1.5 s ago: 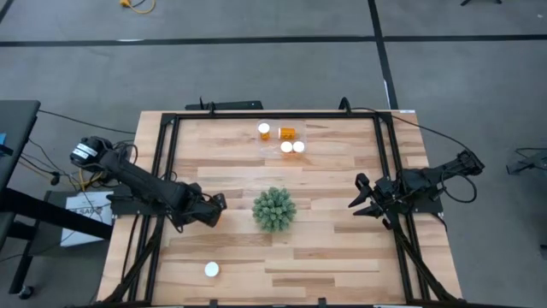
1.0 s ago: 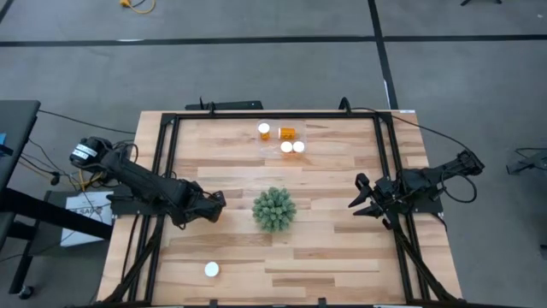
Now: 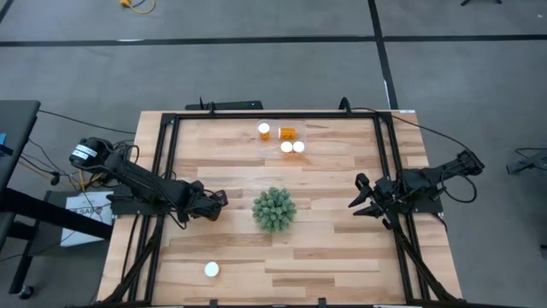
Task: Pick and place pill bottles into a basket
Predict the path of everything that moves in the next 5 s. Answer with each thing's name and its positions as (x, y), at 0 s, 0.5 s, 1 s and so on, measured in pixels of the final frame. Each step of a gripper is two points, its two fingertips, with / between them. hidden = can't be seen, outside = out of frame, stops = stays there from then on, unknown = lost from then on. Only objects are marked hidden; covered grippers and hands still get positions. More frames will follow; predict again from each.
orange pill bottle with white cap: hidden hidden hidden (250, 135) (274, 130) (271, 131) (267, 132) (263, 133) (259, 134) (268, 140) (272, 142)
robot's left gripper: (211, 211)/(218, 208) (226, 191)/(232, 189) (243, 146)/(249, 147) (250, 131)/(255, 134) (276, 126)/(280, 131) (273, 126)/(278, 130) (266, 127)/(271, 131) (259, 130)/(264, 133) (259, 129)/(266, 135) (267, 129)/(274, 135) (264, 122)/(272, 129)

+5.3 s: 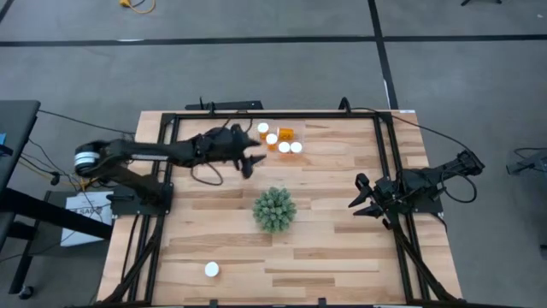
orange pill bottle with white cap: (212, 269) (212, 269) (212, 269) (212, 269) (212, 269) (214, 269) (216, 267) (221, 259) (231, 244) (254, 215) (255, 186)
robot's left gripper: (262, 142)/(266, 153) (229, 179)/(228, 191) (210, 199)/(206, 210) (198, 226)/(192, 237) (196, 248)/(188, 262) (211, 256)/(205, 272) (218, 263)/(213, 280) (225, 253)/(222, 270) (235, 242)/(235, 254) (255, 209)/(258, 219) (256, 184)/(260, 193)

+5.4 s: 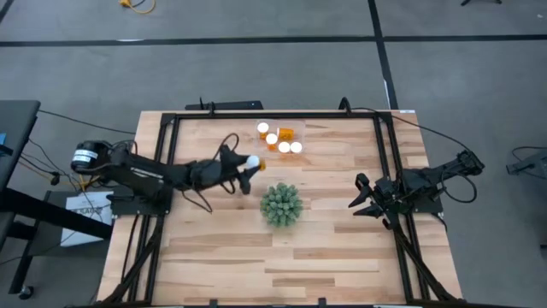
orange pill bottle with white cap: (256, 163) (255, 143) (257, 144) (259, 144) (260, 145) (262, 146) stops
robot's left gripper: (255, 157)/(260, 165) (255, 136)/(260, 143) (261, 134)/(266, 142) (259, 136)/(264, 143) (260, 139)/(265, 145) (262, 137)/(268, 145) (262, 137)/(270, 146) (259, 147)/(263, 161) (238, 151)/(241, 165) (230, 159)/(231, 172) (223, 168)/(221, 181)

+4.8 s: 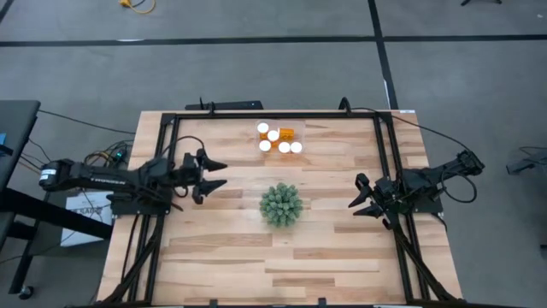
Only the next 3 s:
robot's left gripper: (227, 165)/(225, 179) (218, 170)/(215, 184) (212, 178)/(207, 193) (213, 179)/(209, 194) (213, 176)/(211, 191) stops

